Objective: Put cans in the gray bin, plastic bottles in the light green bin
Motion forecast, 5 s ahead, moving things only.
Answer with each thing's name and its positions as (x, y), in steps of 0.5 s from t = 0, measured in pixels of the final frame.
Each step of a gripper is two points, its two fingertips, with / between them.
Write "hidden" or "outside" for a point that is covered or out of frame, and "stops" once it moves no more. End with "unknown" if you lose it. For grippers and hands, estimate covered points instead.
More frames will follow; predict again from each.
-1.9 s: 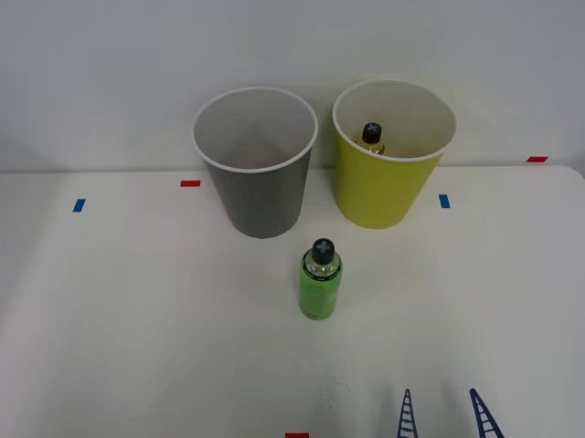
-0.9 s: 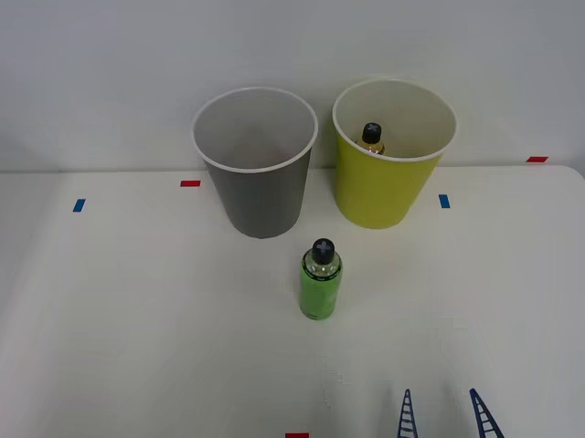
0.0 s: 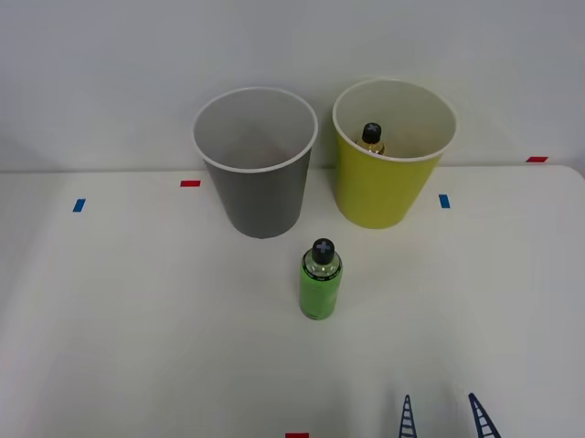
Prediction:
robot's right gripper: (411, 400)/(468, 398) (396, 395)/(449, 383) (395, 383)/(445, 364) (375, 356)/(429, 332) (341, 329)/(390, 299) (312, 308)/(364, 271) (301, 295)/(352, 259) (298, 292)/(349, 257) (294, 283)/(344, 248) (296, 275)/(330, 252) (307, 264)/(314, 259)

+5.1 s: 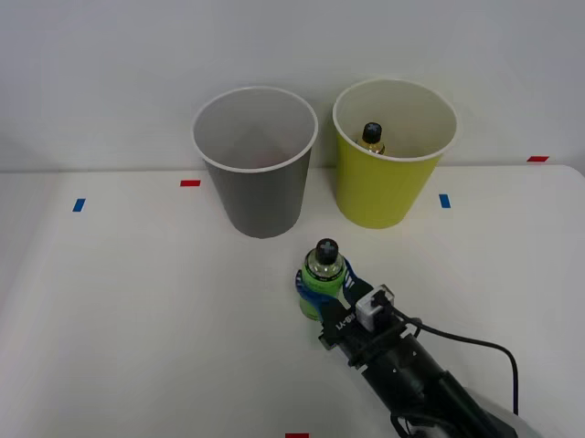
green-label plastic bottle: (323, 281) (379, 273) (436, 265) (479, 217) (490, 132) (484, 66) (461, 44) (439, 51) (406, 90) (378, 133) (374, 162)
robot's right gripper: (309, 266)/(317, 260) (357, 285)/(367, 281) (423, 255)/(433, 252) (474, 188)/(484, 187) (490, 88)/(499, 90) (485, 27)/(493, 30) (463, 6)/(472, 9) (442, 12)/(452, 14) (424, 13)/(455, 16) (407, 9)/(466, 19) (410, 14)/(470, 23)

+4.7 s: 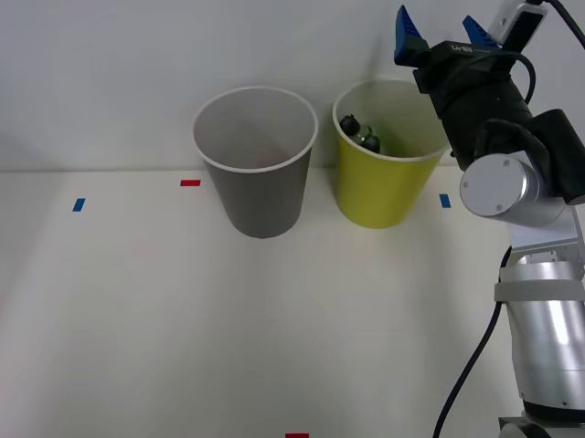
robot's right gripper: (406, 9)/(466, 19) (421, 28)/(483, 37) (458, 94)/(527, 105) (456, 198)/(530, 208) (463, 251)/(540, 264) (461, 291)/(538, 306) (449, 318)/(522, 333) (429, 351)/(496, 358) (415, 380)/(485, 373) (409, 390)/(483, 380) (415, 393)/(491, 383)

